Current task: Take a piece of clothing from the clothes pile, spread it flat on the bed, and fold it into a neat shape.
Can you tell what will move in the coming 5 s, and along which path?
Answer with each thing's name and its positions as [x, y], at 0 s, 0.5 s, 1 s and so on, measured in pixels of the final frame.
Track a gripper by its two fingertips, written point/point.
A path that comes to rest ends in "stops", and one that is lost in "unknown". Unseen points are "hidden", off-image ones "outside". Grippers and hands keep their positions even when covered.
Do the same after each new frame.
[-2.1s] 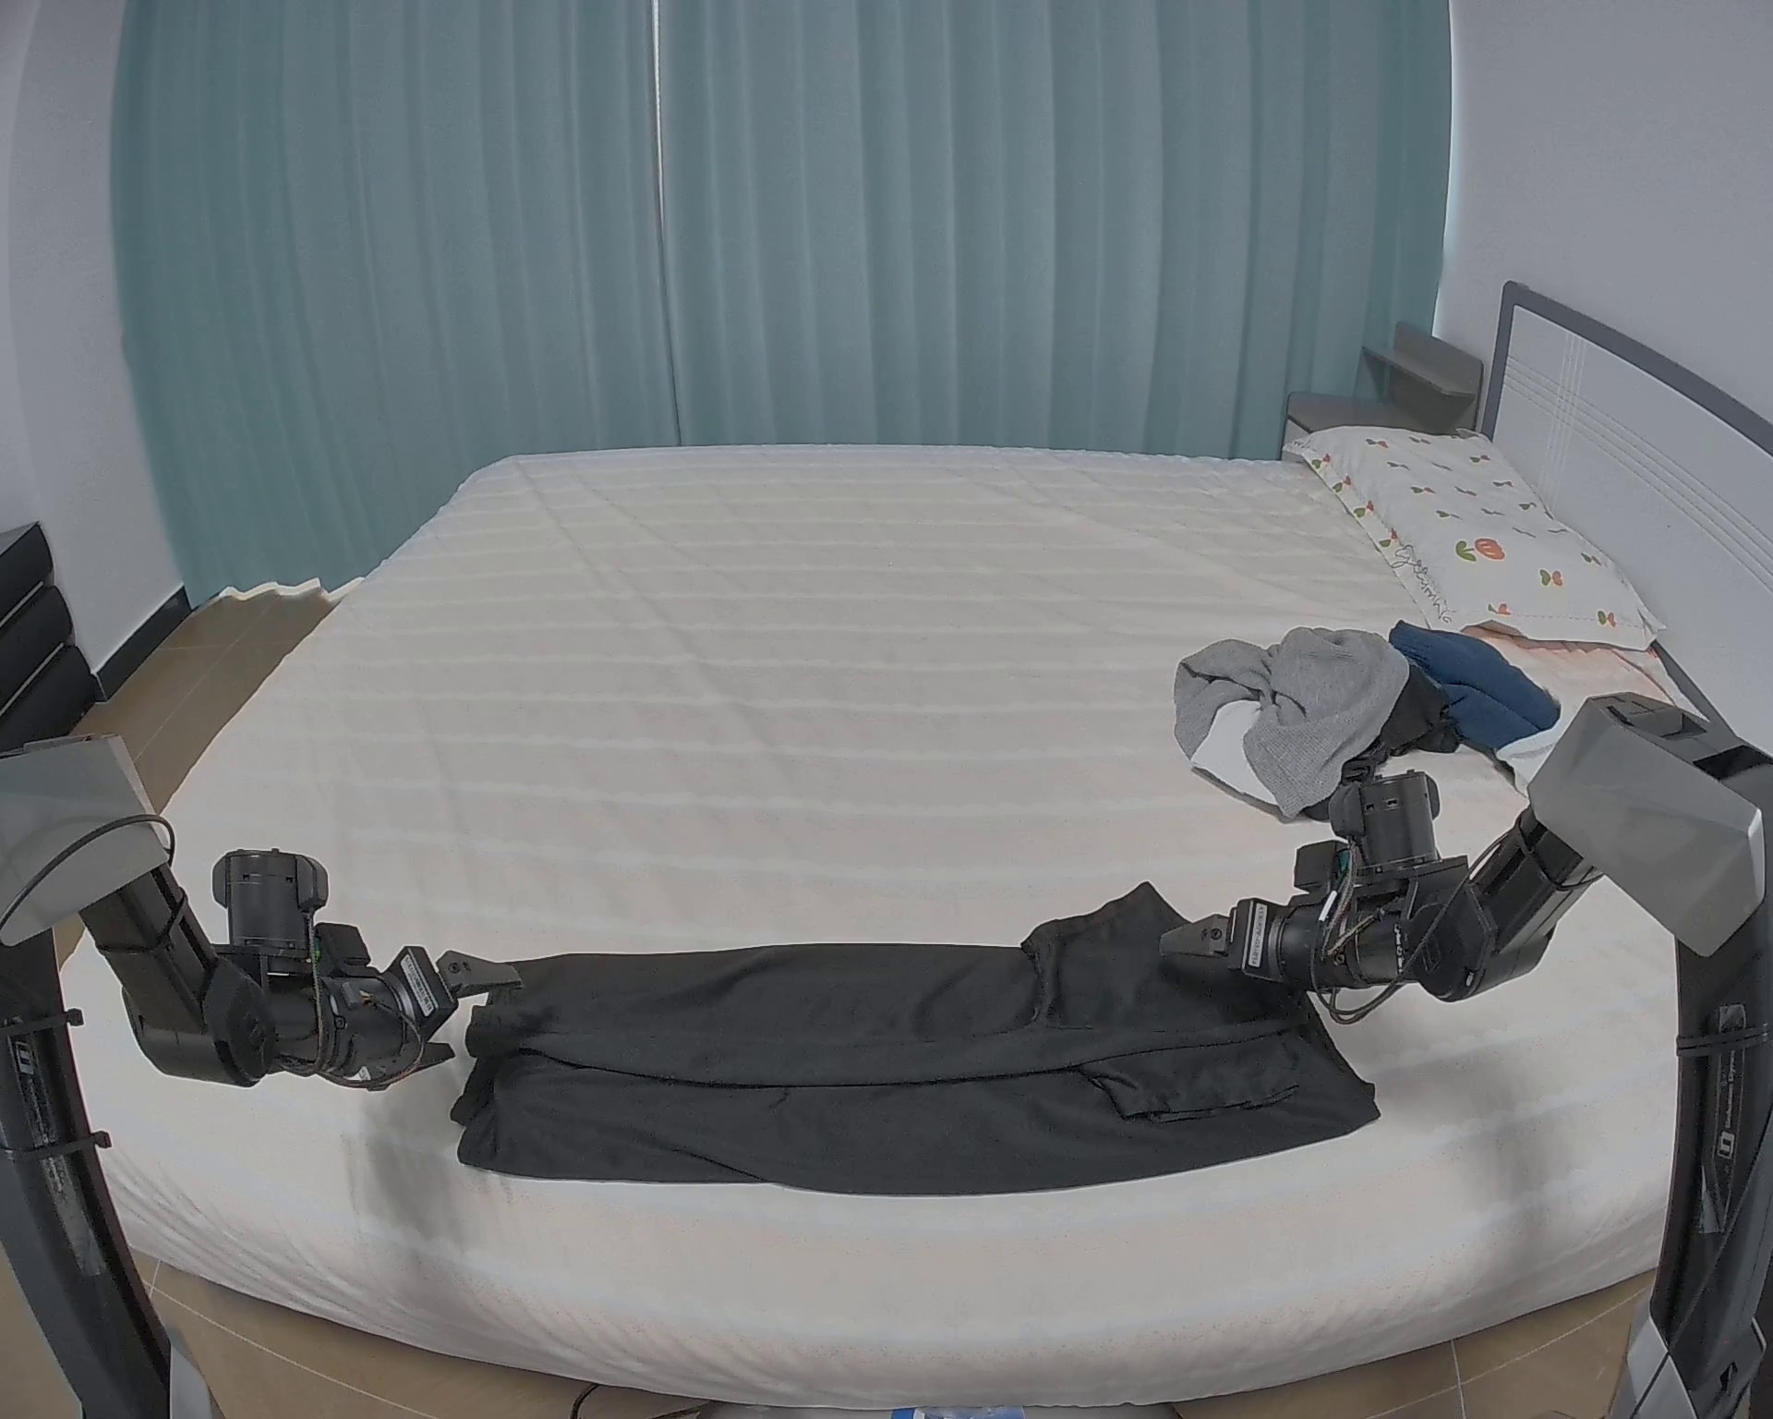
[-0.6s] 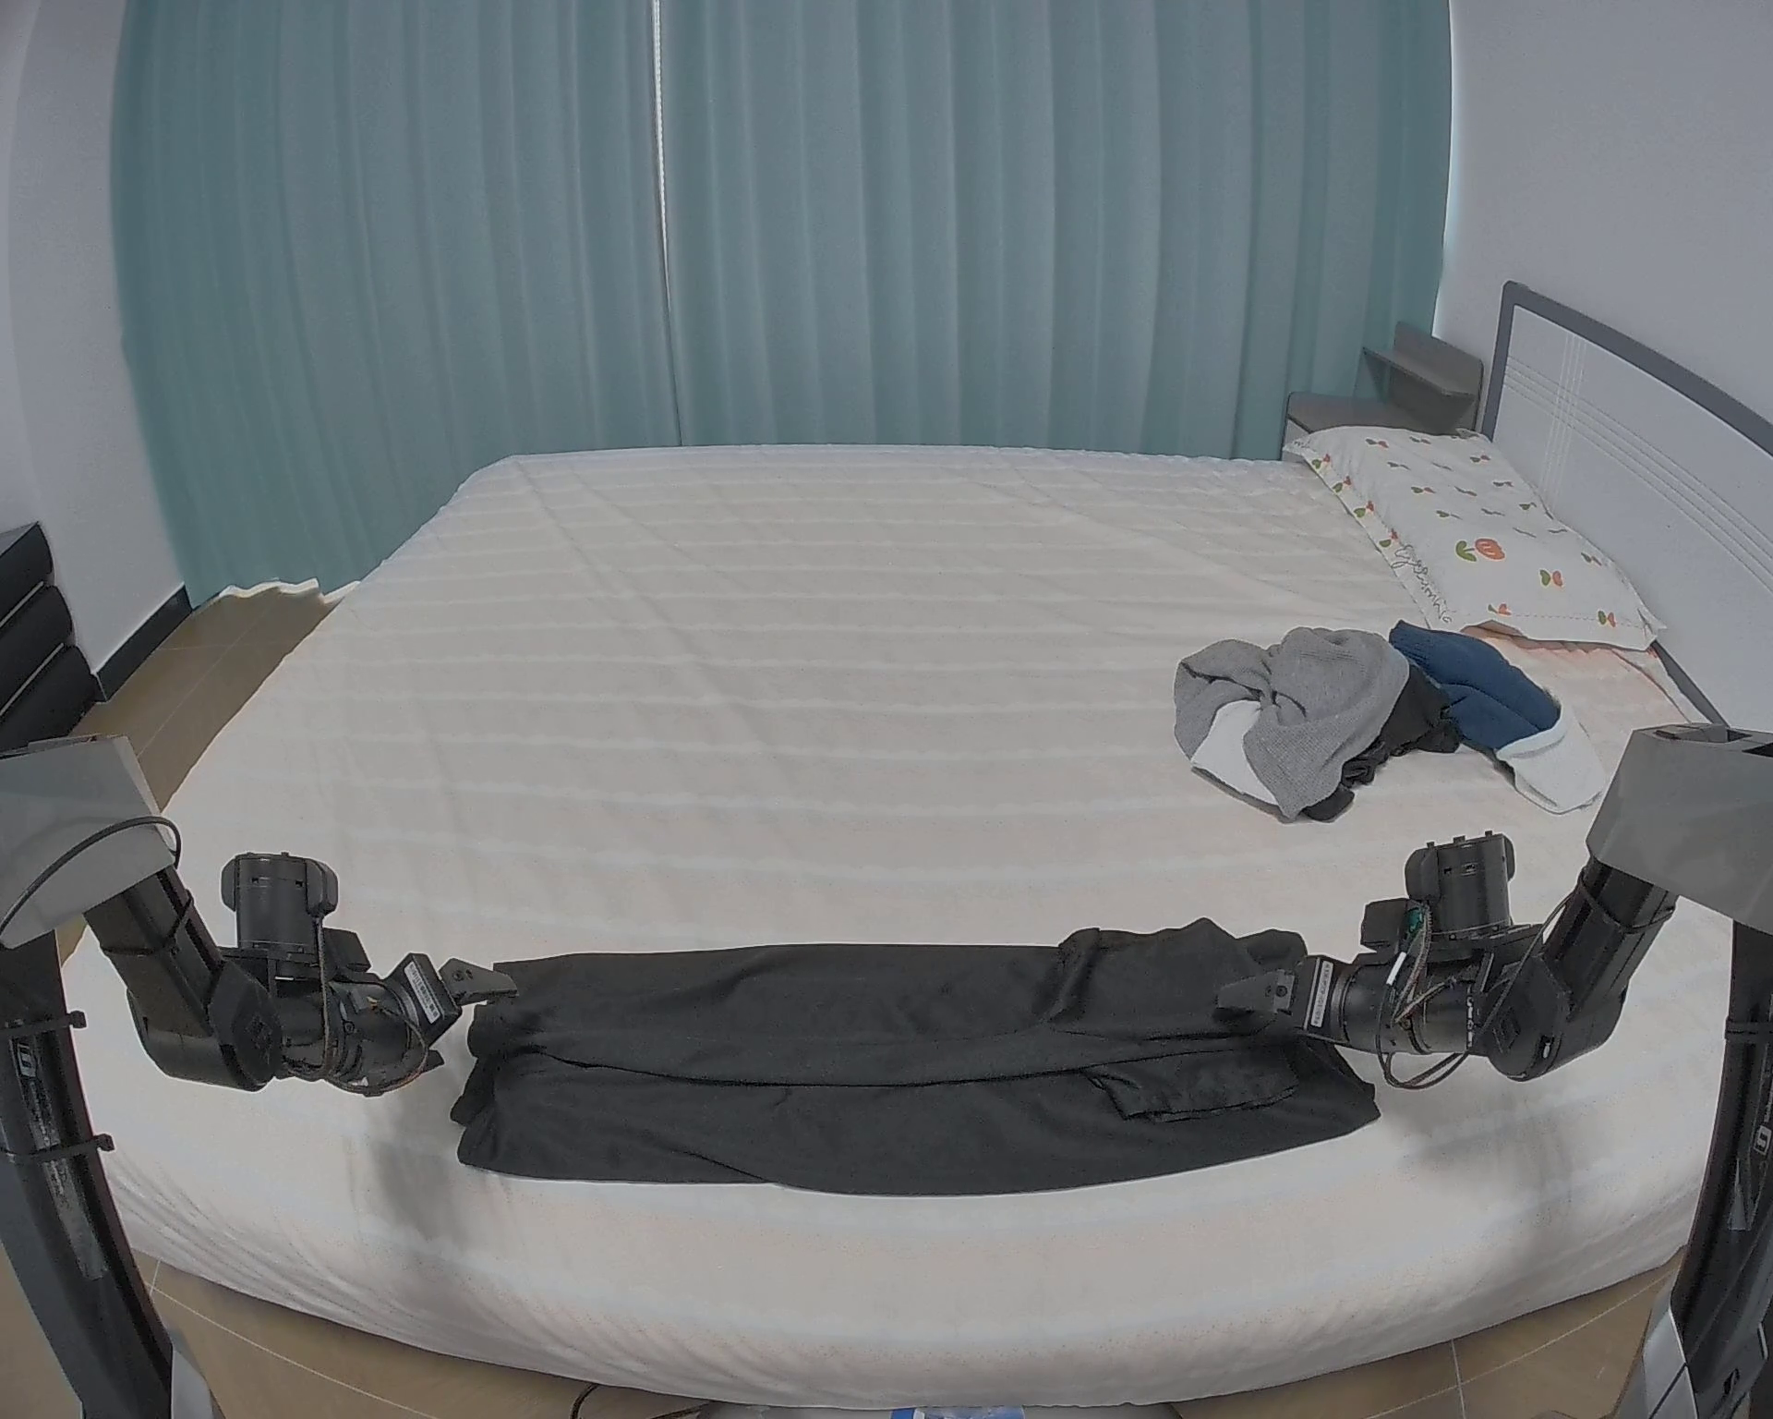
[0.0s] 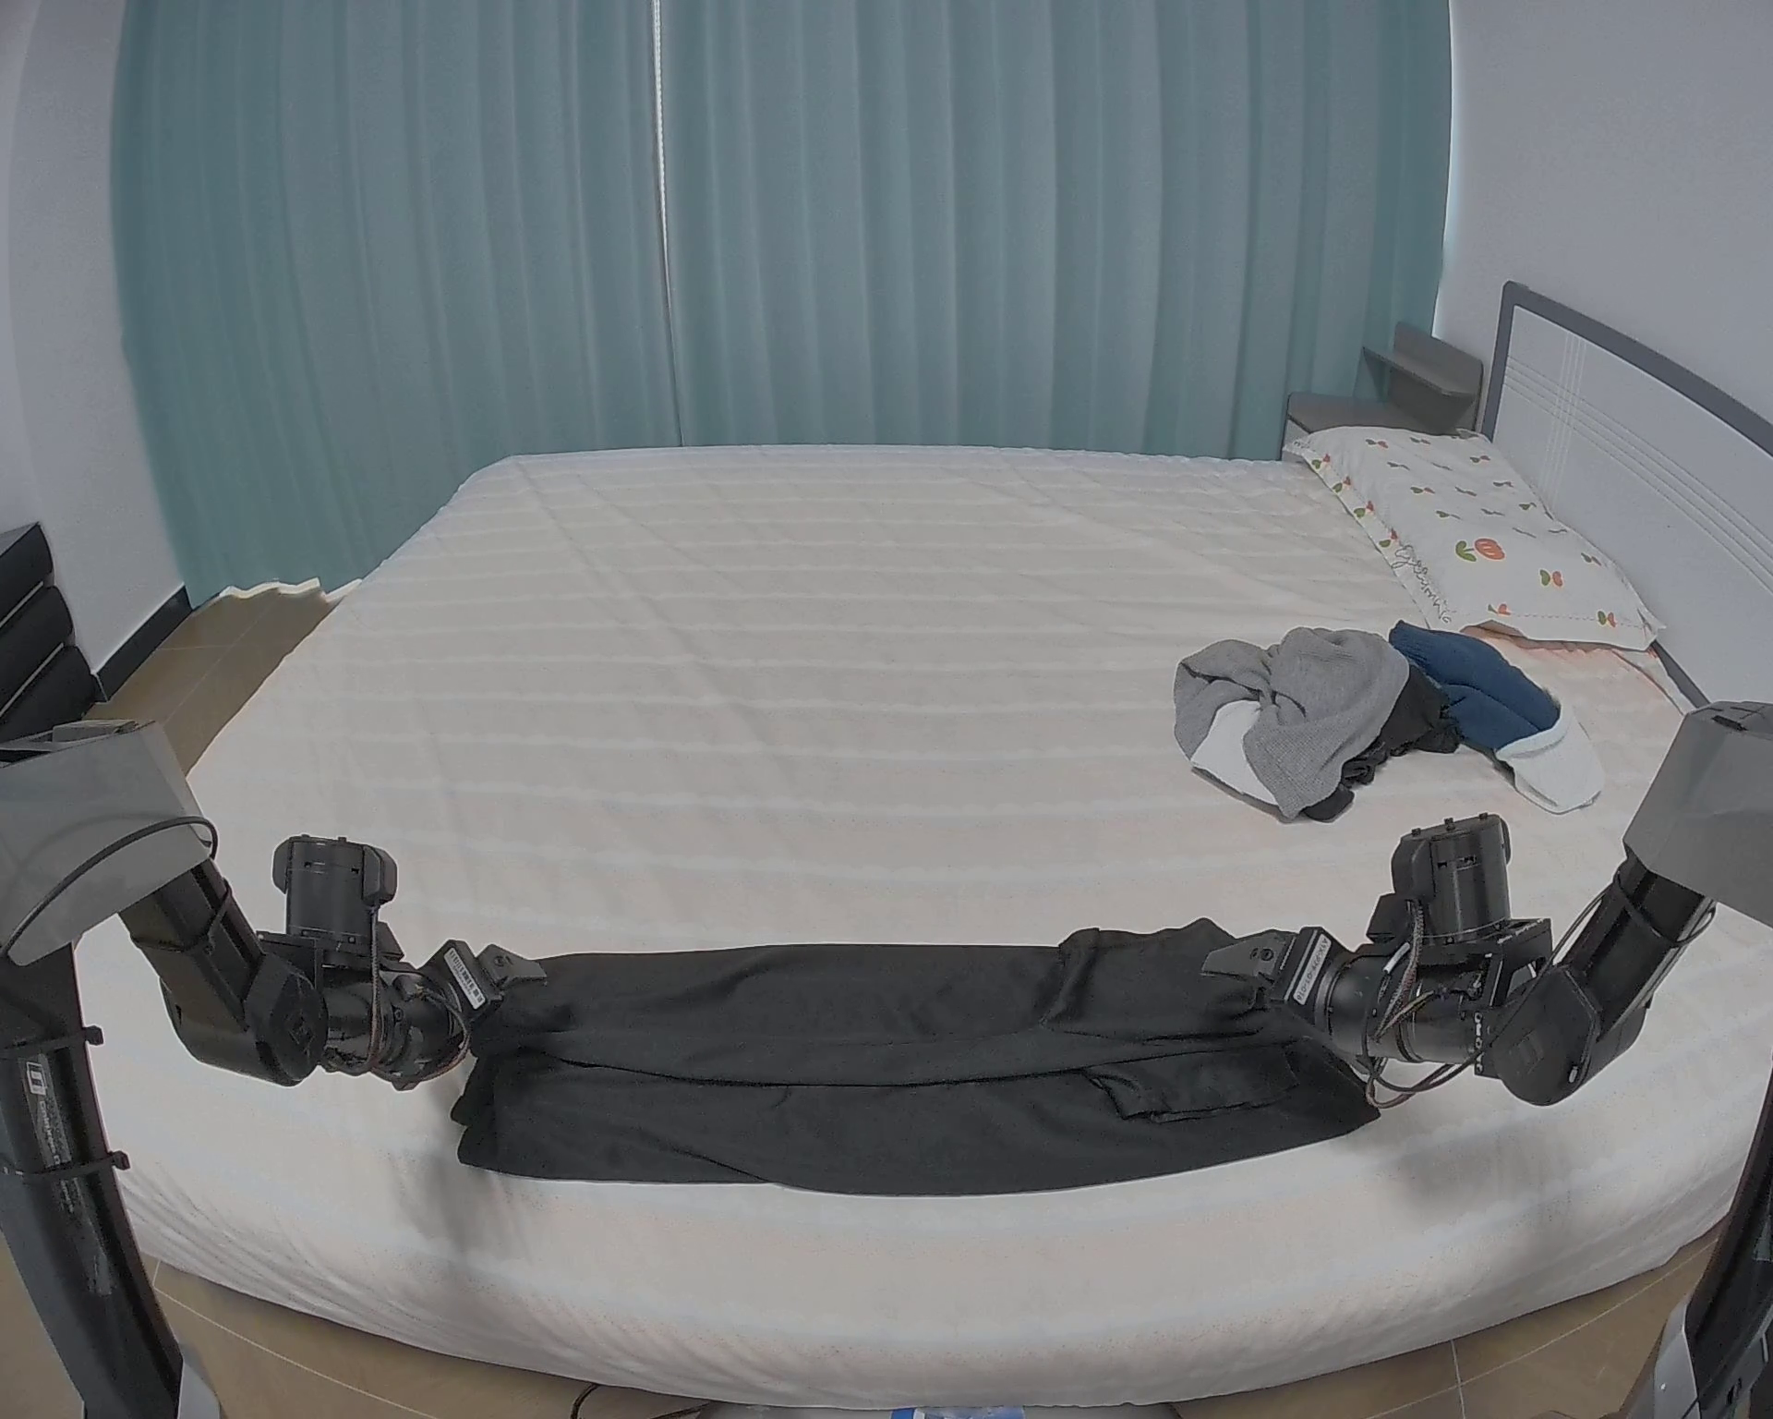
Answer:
black trousers: [922, 1064] [922, 1064] [922, 1063] [917, 1057] [913, 1050] [902, 1015] [918, 1059] stops
robot's left gripper: [461, 1052]/[540, 979] [497, 1013]/[501, 1009] [488, 975]/[492, 970] [489, 966]/[493, 961] [489, 946]/[492, 941] [471, 853]/[474, 848] [470, 987]/[476, 984] [483, 1062]/[490, 1059] [437, 1042]/[531, 991] [471, 983]/[549, 912] [510, 967]/[515, 963]
robot's right gripper: [1215, 951]/[1299, 1015] [1189, 979]/[1275, 1054] [1170, 969]/[1254, 1050] [1166, 962]/[1230, 1028] [1202, 962]/[1206, 967] [1206, 824]/[1210, 829] [1233, 972]/[1238, 975] [1228, 1024]/[1235, 1027] [1204, 940]/[1293, 1004] [1228, 859]/[1292, 941] [1236, 883]/[1296, 963]

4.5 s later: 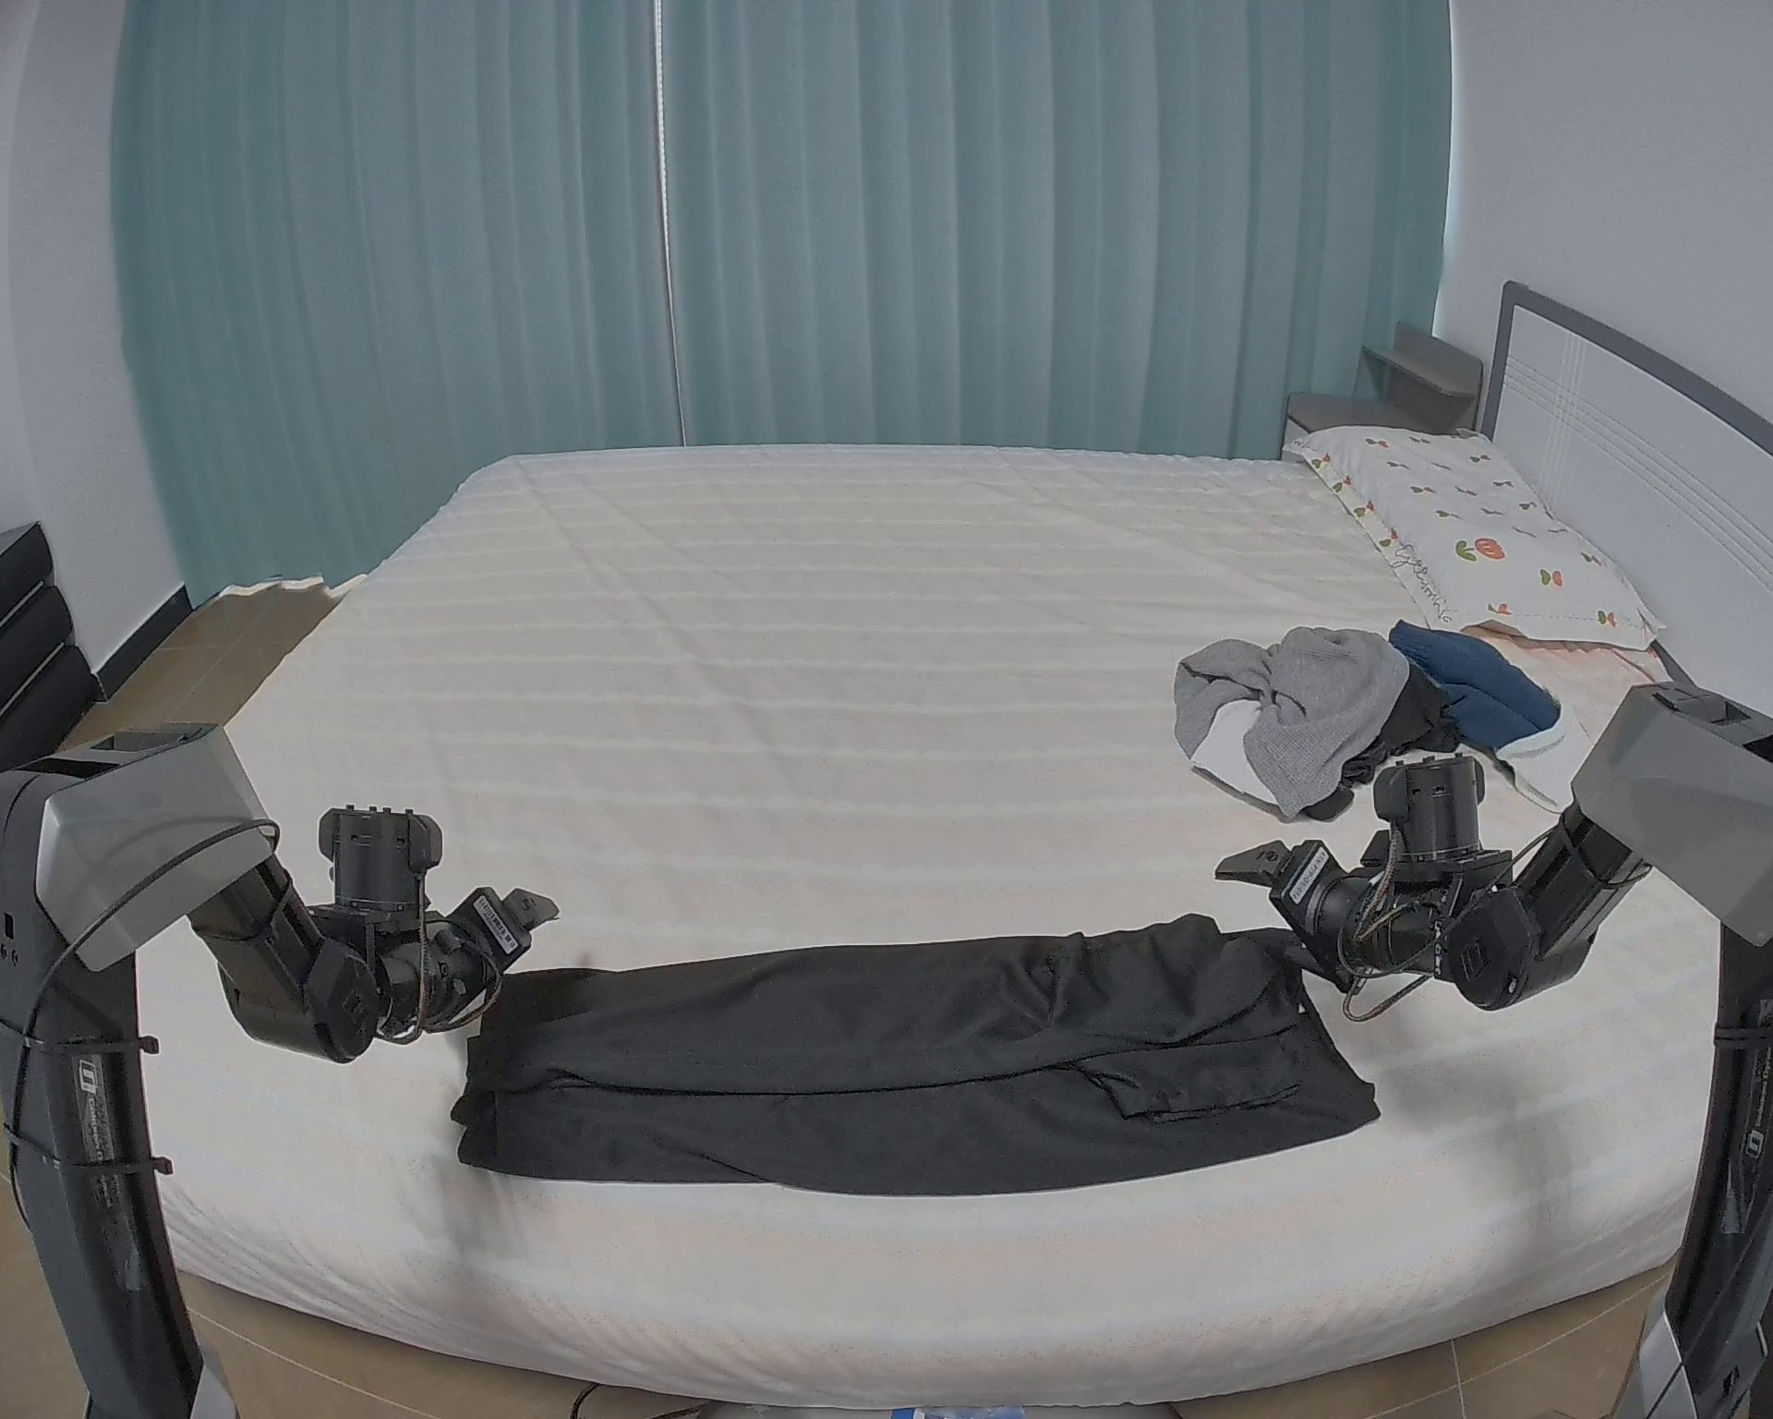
black trousers: [925, 1061] [925, 1061] [925, 1061] [925, 1061] [925, 1061] [925, 1061] [925, 1061] [925, 1061] [925, 1056] [922, 1029] [919, 1003]
robot's left gripper: [471, 983]/[549, 912] [510, 967]/[515, 963] [503, 959]/[507, 955] [473, 1000]/[541, 931] [471, 1003]/[544, 928] [471, 1004]/[544, 930] [470, 1005]/[543, 931] [453, 1002]/[522, 923] [445, 997]/[514, 917] [444, 978]/[516, 895] [470, 1059]/[537, 970]
robot's right gripper: [1228, 859]/[1292, 941] [1236, 883]/[1296, 963] [1241, 854]/[1296, 932] [1216, 863]/[1274, 930] [1238, 938]/[1248, 945] [1262, 982]/[1266, 984] [1245, 990]/[1291, 1008] [1232, 867]/[1300, 923] [1193, 942]/[1261, 1001] [1211, 922]/[1271, 990] [1211, 928]/[1278, 998]

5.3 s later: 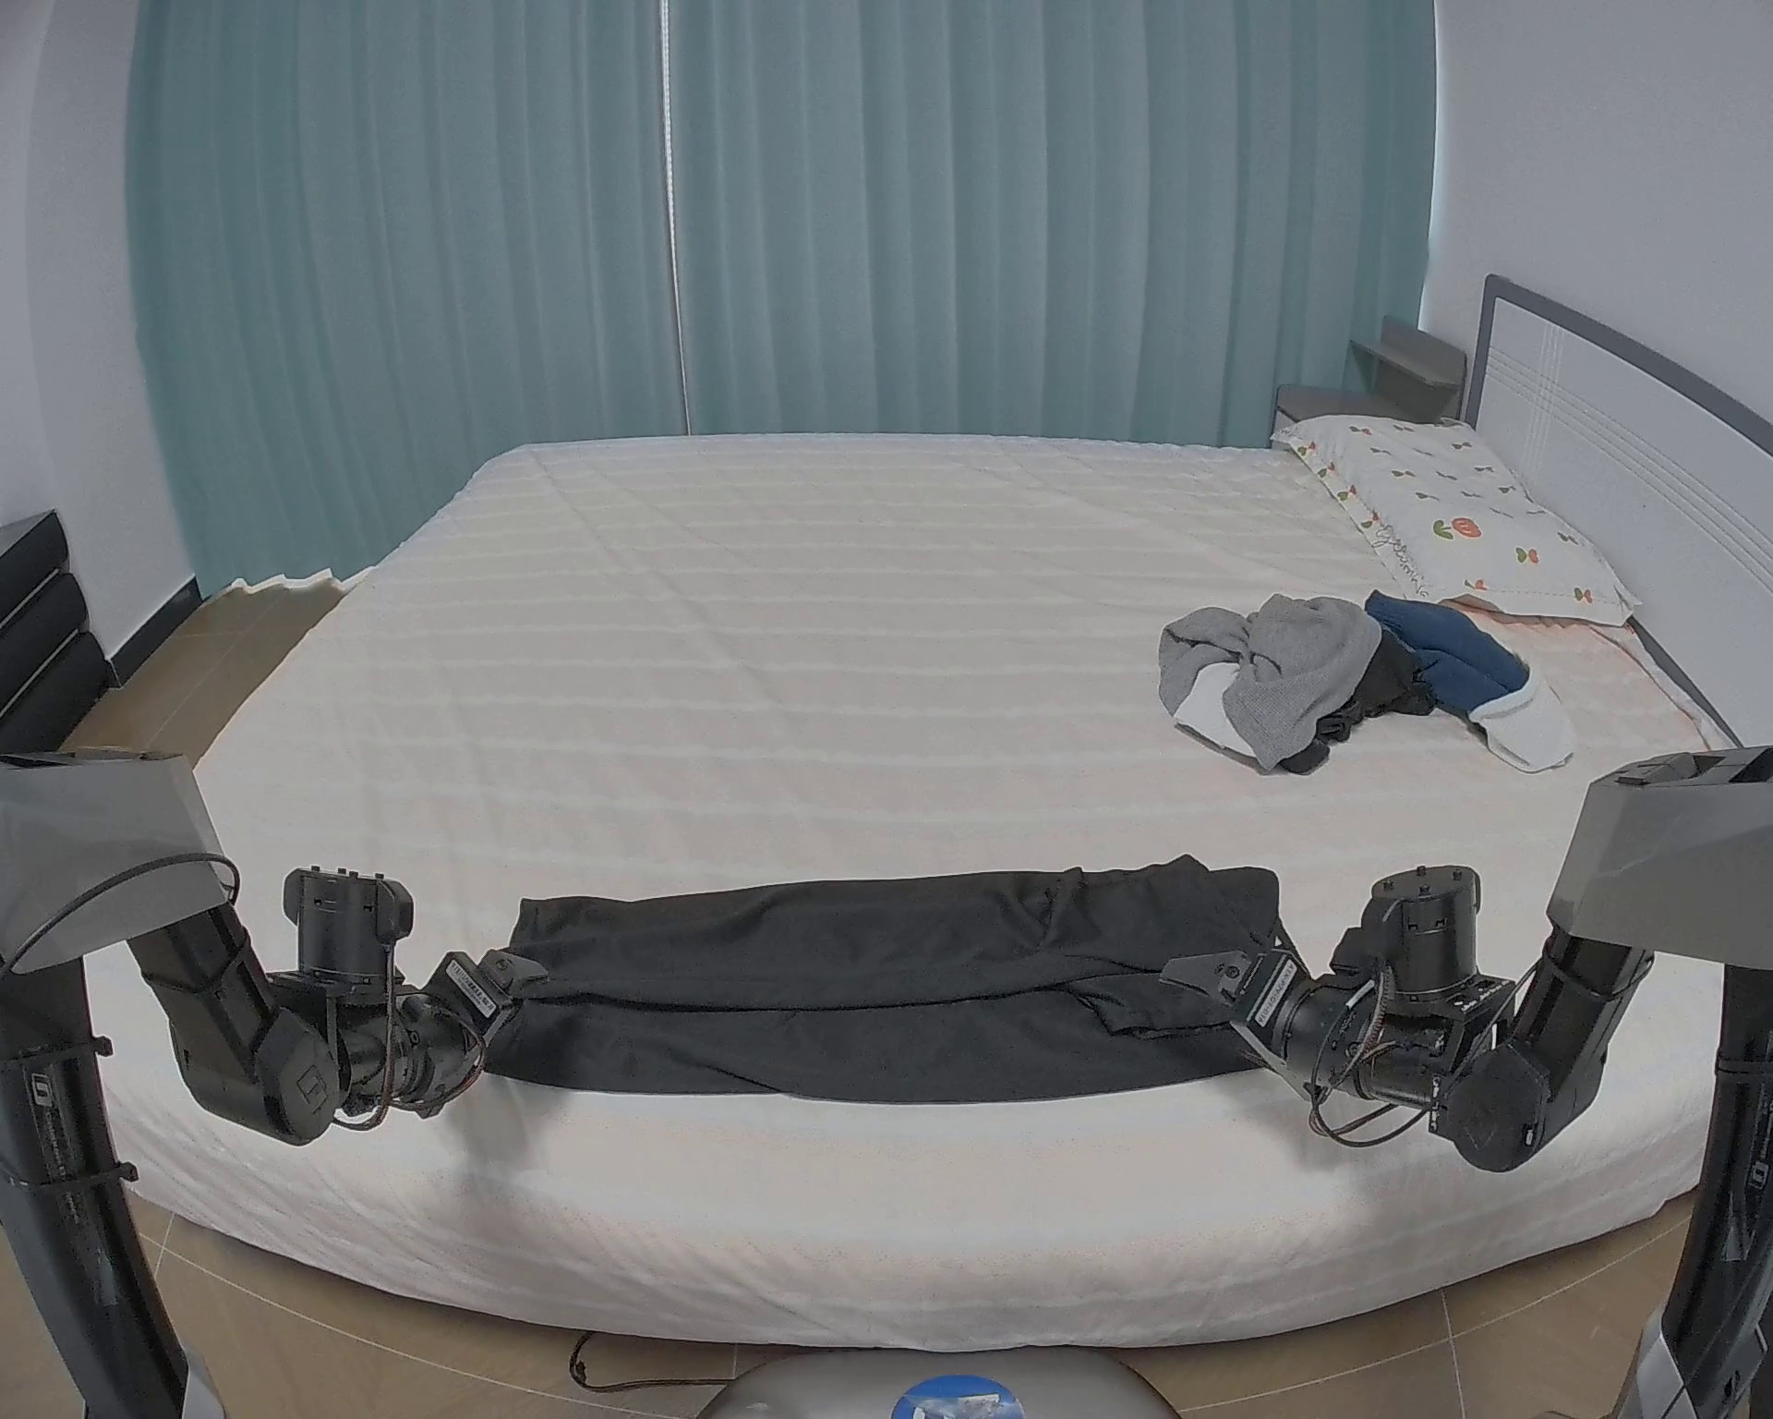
robot's right gripper: [1177, 956]/[1247, 1029] [1162, 963]/[1231, 1036] [1177, 931]/[1238, 1014] [1166, 935]/[1228, 1017] [1186, 951]/[1218, 992] [1203, 974]/[1206, 978] [1214, 969]/[1218, 973] [1219, 994]/[1223, 998] [1195, 970]/[1275, 1037] [1183, 914]/[1251, 992] [1232, 866]/[1296, 950]

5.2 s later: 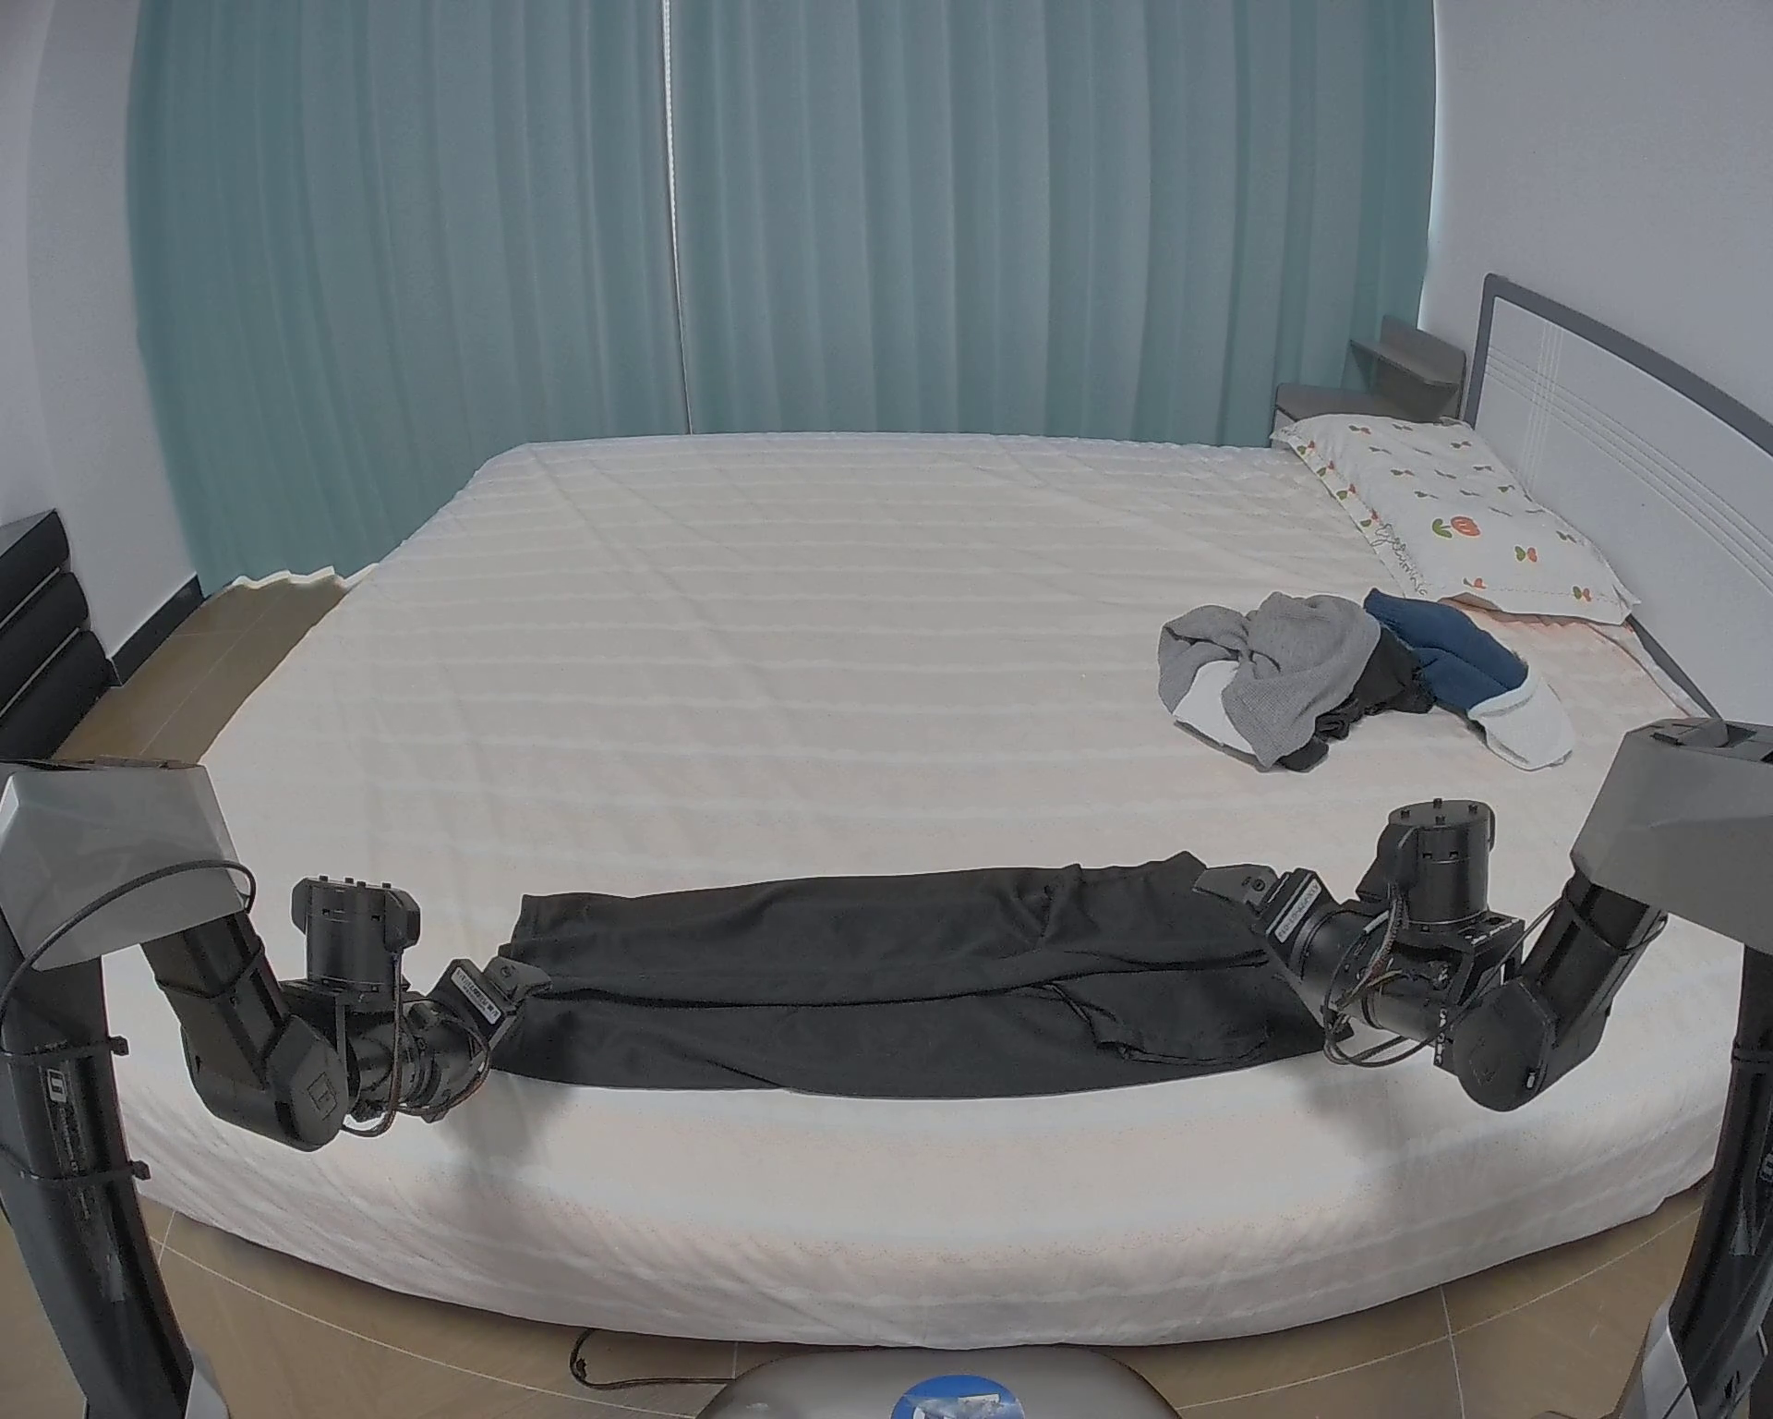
black trousers: [920, 981] [920, 981] [920, 984] [924, 1042] [925, 1060] [923, 1060] [920, 1059] [920, 1059] [920, 1037] [915, 1012] [911, 998]
robot's left gripper: [477, 1071]/[543, 983] [468, 1036]/[530, 944] [467, 986]/[526, 892] [468, 956]/[531, 866] [485, 981]/[557, 906] [514, 963]/[526, 950] [488, 951]/[492, 947] [454, 988]/[523, 909] [454, 1007]/[524, 925] [459, 1049]/[542, 989] [479, 1057]/[542, 1017]
robot's right gripper: [1211, 870]/[1276, 953] [1200, 913]/[1263, 992] stops

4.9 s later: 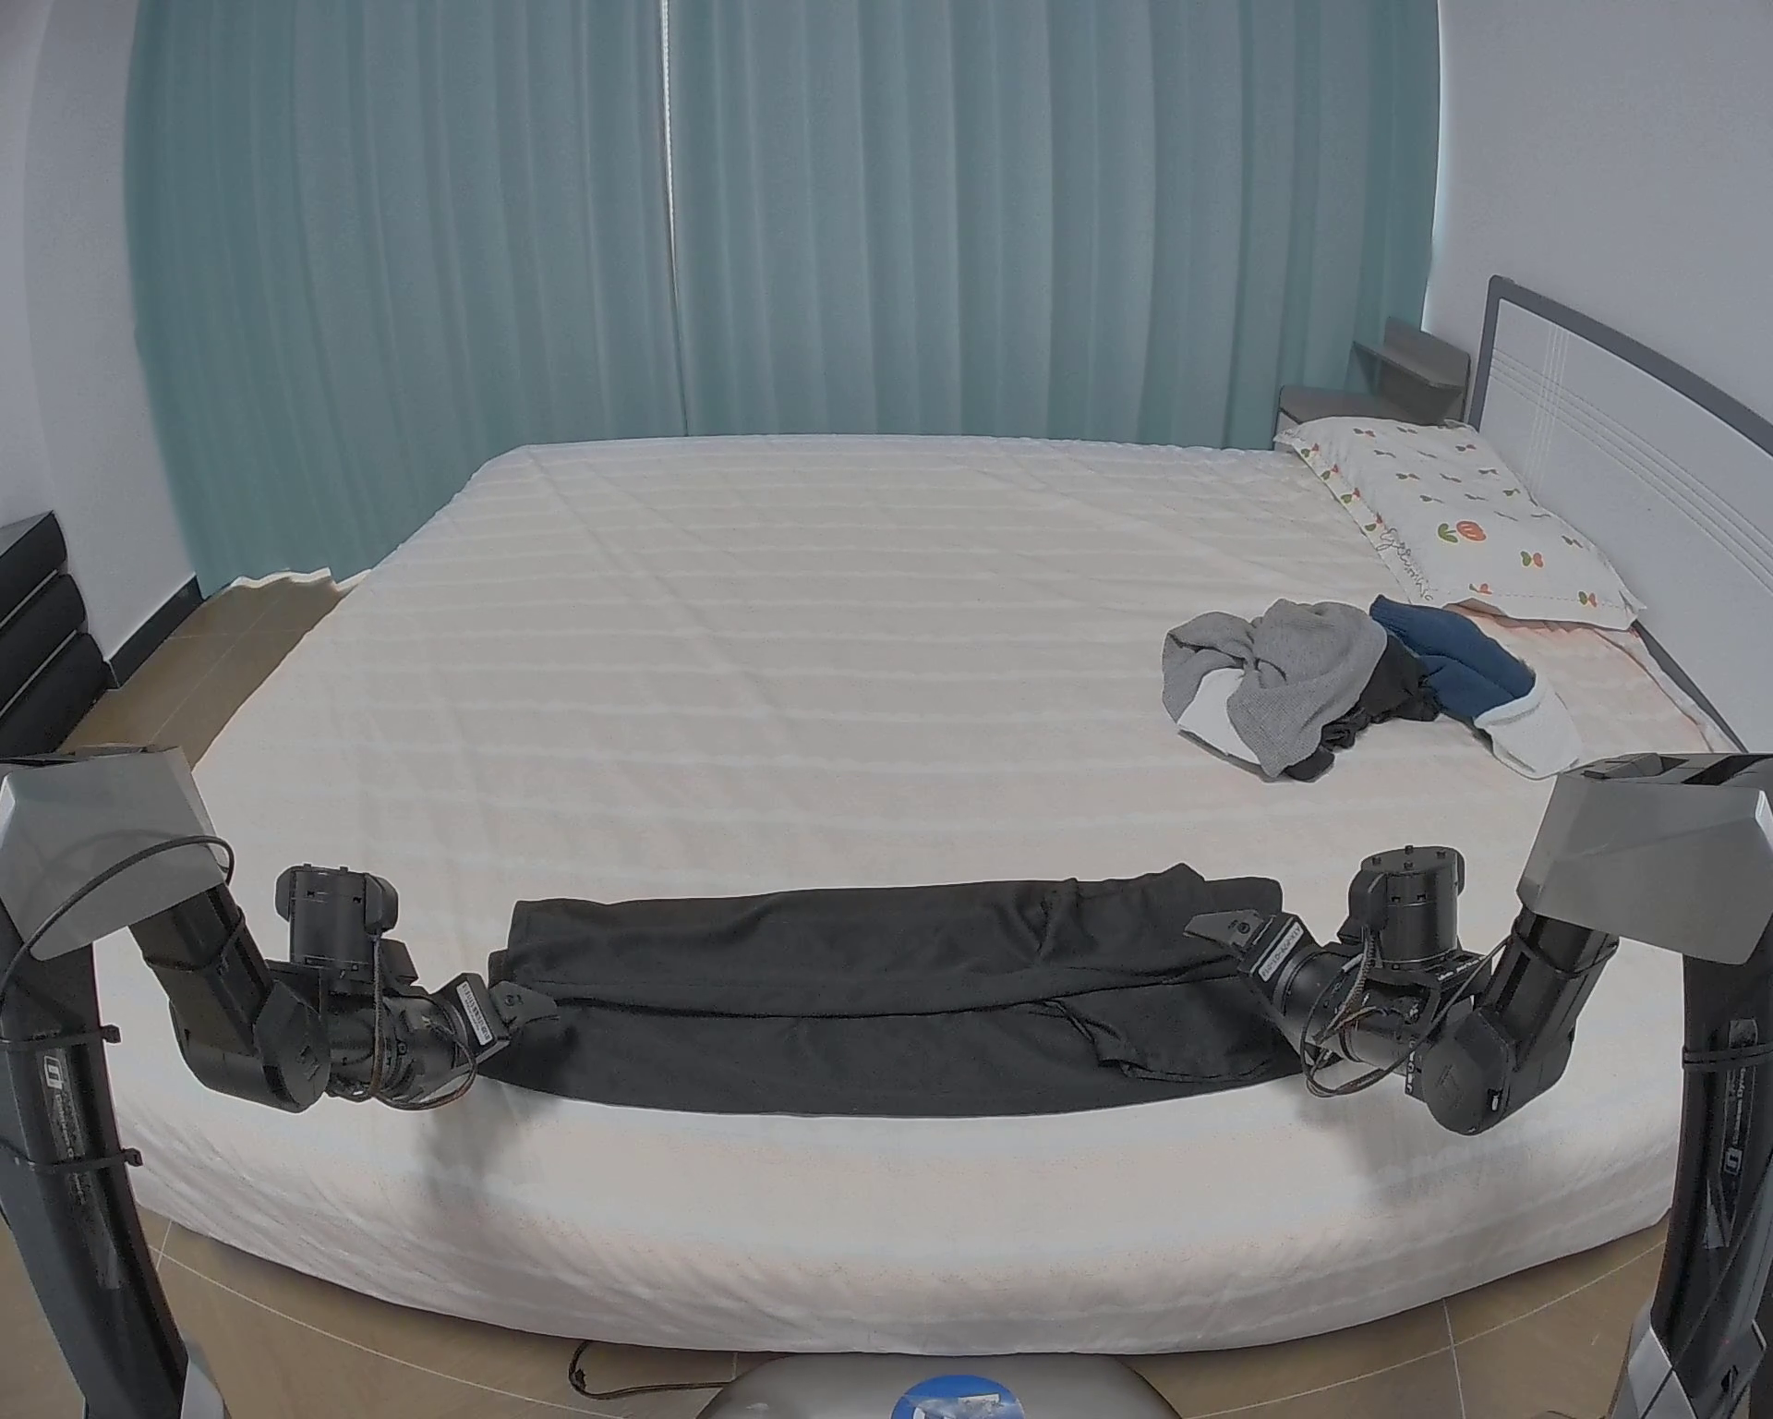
black trousers: [911, 998] [909, 998] [906, 998] [906, 998] [906, 998] [906, 998] [906, 1000] [906, 1001] [904, 983] [905, 967] [887, 960]
robot's left gripper: [470, 1063]/[551, 1010] [481, 1065]/[486, 1063] [459, 1088]/[487, 1077] [430, 1017]/[515, 959] [471, 986]/[559, 940] [505, 1001]/[593, 961] [533, 983]/[542, 979] [516, 972]/[524, 968] [520, 961]/[529, 956] [534, 923]/[541, 917] [564, 914]/[572, 907]

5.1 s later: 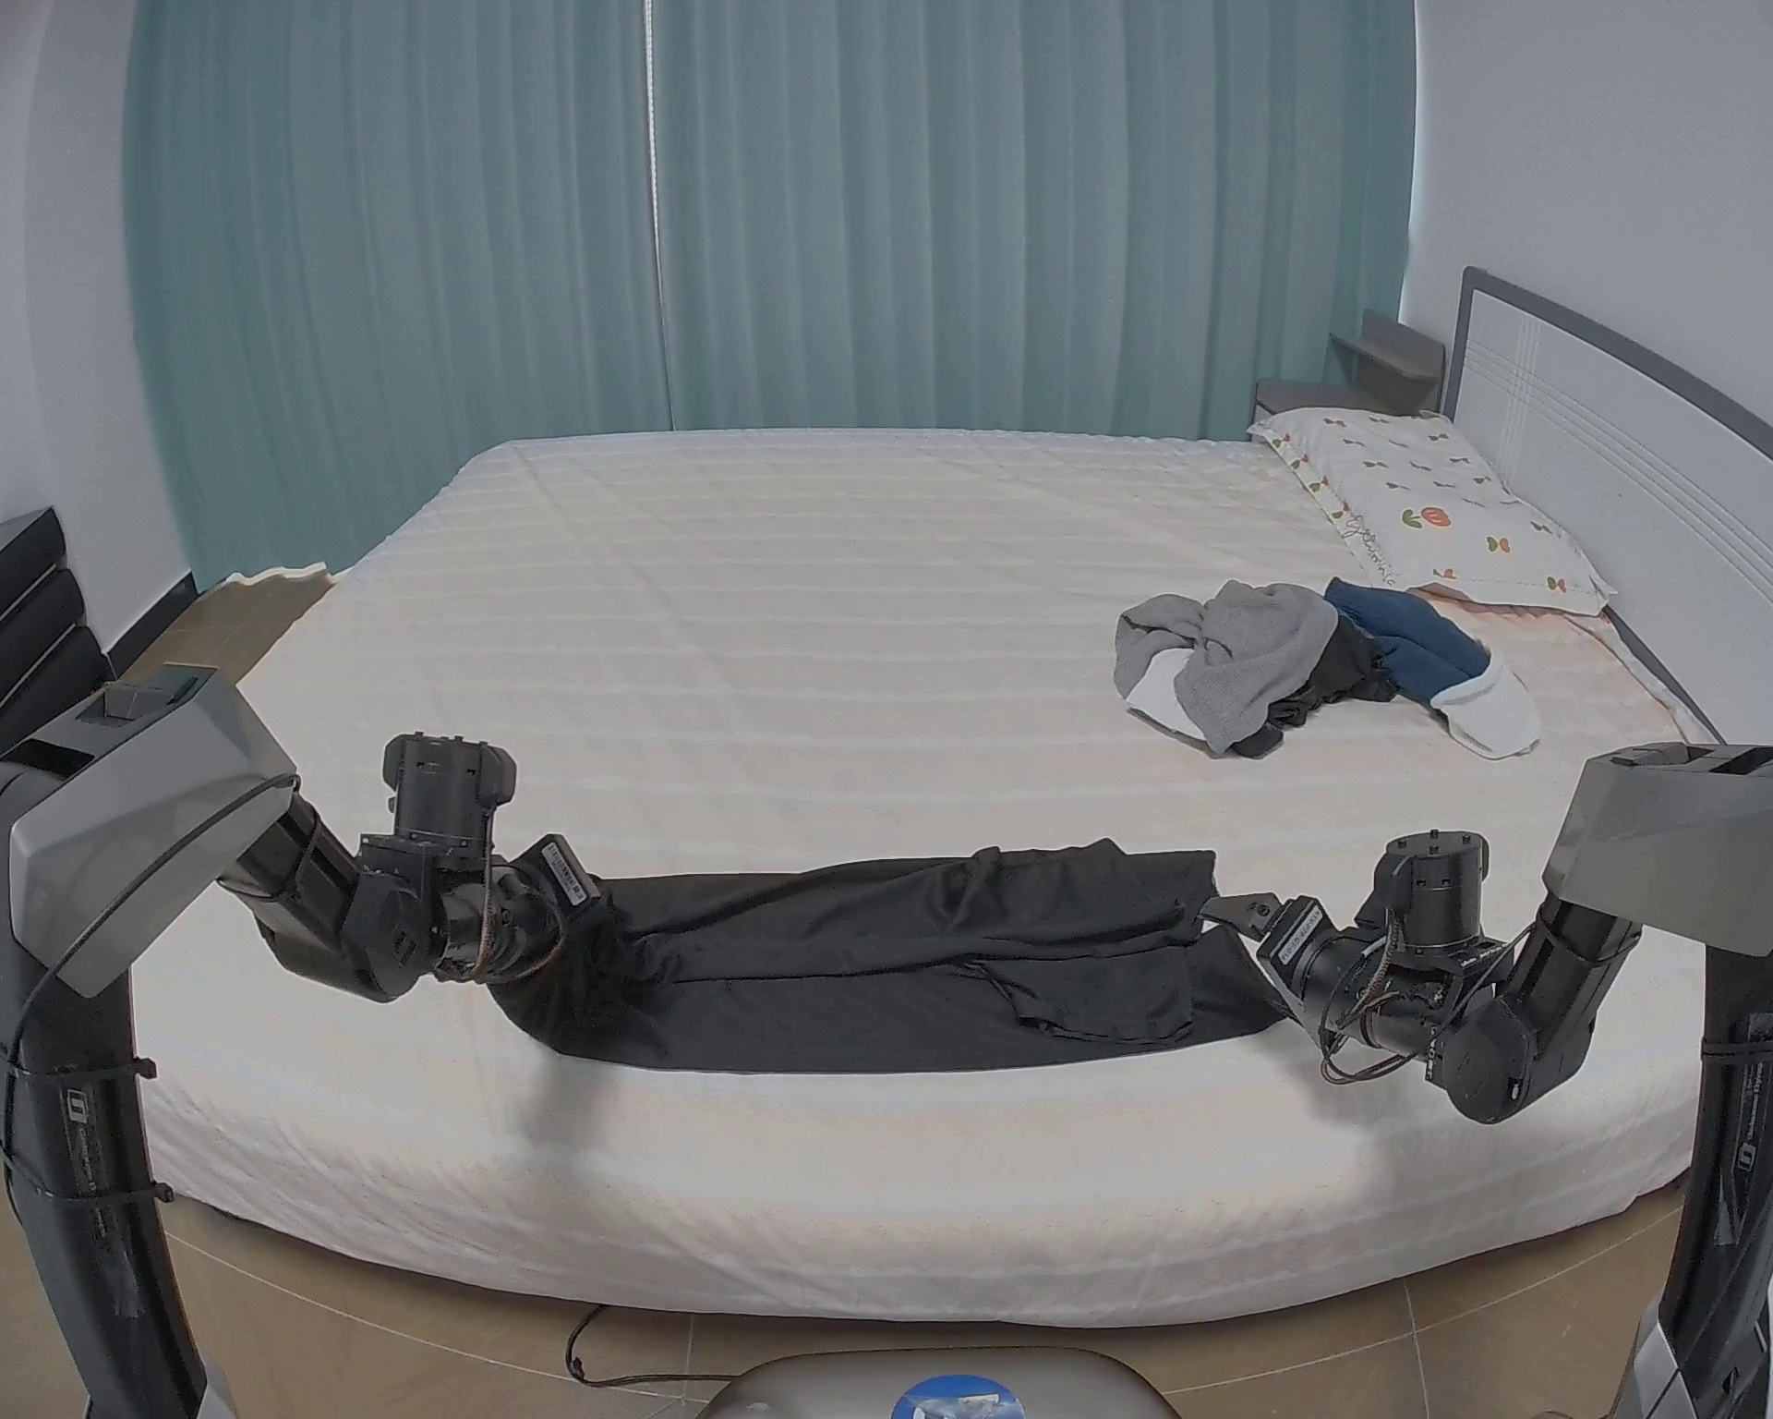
black trousers: [881, 959] [828, 959] [774, 963] [745, 976] [751, 978] [751, 978] [797, 981] [906, 981] [1026, 981] [1059, 995] [1067, 1022]
robot's left gripper: [570, 909]/[578, 903] [647, 873]/[658, 867] [749, 855]/[760, 849] [831, 879]/[844, 873] [780, 930]/[897, 861] [674, 956]/[776, 868] [618, 976]/[693, 872] [592, 994]/[662, 889] [584, 1000]/[652, 896] stops
robot's right gripper: [1214, 897]/[1272, 980] [1214, 898]/[1272, 981] [1211, 900]/[1270, 983] [1208, 901]/[1267, 984] [1207, 904]/[1267, 986] [1207, 910]/[1266, 992] [1203, 911]/[1263, 992] [1159, 884]/[1234, 957] [1104, 857]/[1192, 919] [1070, 880]/[1160, 938] [1071, 889]/[1161, 946]

